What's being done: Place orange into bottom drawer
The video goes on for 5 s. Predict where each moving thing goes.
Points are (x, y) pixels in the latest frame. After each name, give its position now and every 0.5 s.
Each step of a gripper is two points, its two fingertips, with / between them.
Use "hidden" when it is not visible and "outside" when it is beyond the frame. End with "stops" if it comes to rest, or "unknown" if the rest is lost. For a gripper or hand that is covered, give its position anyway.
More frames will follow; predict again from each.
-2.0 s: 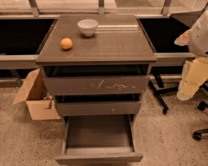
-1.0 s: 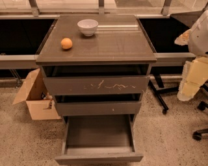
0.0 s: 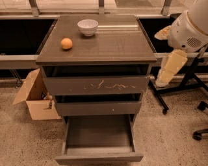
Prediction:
robot gripper: (159, 84)/(155, 36) (150, 79)/(148, 33) (137, 74)/(138, 31) (118, 66)/(123, 28) (101, 61)/(110, 28) (96, 59)/(104, 27) (83, 53)/(93, 25) (73, 52)/(84, 27) (64, 51)/(76, 29) (62, 52)/(75, 32) (60, 52)/(72, 34)

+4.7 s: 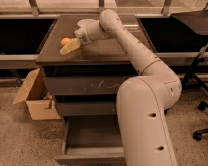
orange: (66, 43) (66, 43) (66, 44) (65, 43) (62, 41) (63, 41) (65, 48) (67, 60) (69, 82) (71, 90) (75, 102)
robot gripper: (62, 53)/(74, 32) (60, 52)/(71, 35) (59, 50)/(66, 38) (59, 47)/(62, 39) (57, 44)/(60, 35) (57, 45)/(60, 35) (59, 53)/(62, 42) (61, 66)/(64, 54) (63, 87)/(65, 76) (66, 96)/(68, 85) (70, 108)/(72, 97)

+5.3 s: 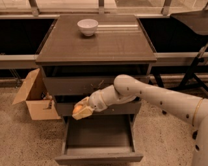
orange: (79, 111) (80, 118) (84, 120) (89, 124) (93, 127) (95, 129) (100, 135) (102, 137) (104, 138) (106, 140) (110, 145)
robot gripper: (74, 116)/(75, 106) (75, 123)/(77, 113) (79, 125)/(81, 116) (84, 129)/(86, 120) (89, 131)/(91, 123) (91, 134)/(93, 126) (96, 139)/(98, 131) (99, 141)/(100, 133) (100, 142)/(102, 134) (102, 143)/(104, 132) (103, 146)/(108, 128)

